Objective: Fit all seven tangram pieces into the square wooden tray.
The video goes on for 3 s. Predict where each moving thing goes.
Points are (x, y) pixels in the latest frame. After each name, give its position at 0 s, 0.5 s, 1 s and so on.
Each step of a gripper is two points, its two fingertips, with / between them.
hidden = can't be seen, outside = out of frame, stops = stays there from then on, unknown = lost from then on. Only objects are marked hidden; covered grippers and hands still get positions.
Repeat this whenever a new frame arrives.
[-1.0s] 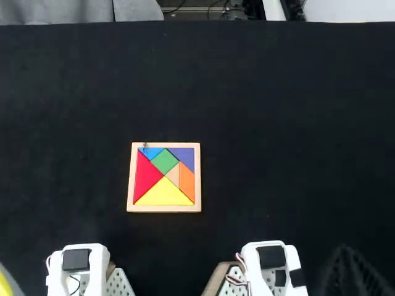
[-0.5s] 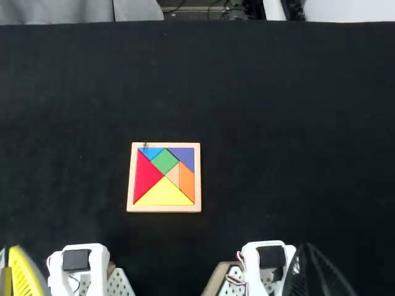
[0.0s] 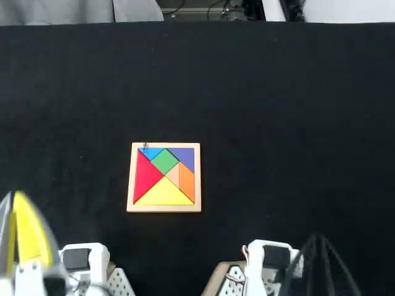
left gripper: (19, 191)/(11, 192) (75, 128)/(70, 128) (96, 145)/(92, 145) (112, 183)/(108, 182) (102, 195)/(97, 194) stops
right gripper: (321, 234)/(315, 234) (282, 138)/(276, 138) (257, 154)/(252, 155) (257, 179)/(252, 180) (260, 192)/(256, 192) stops

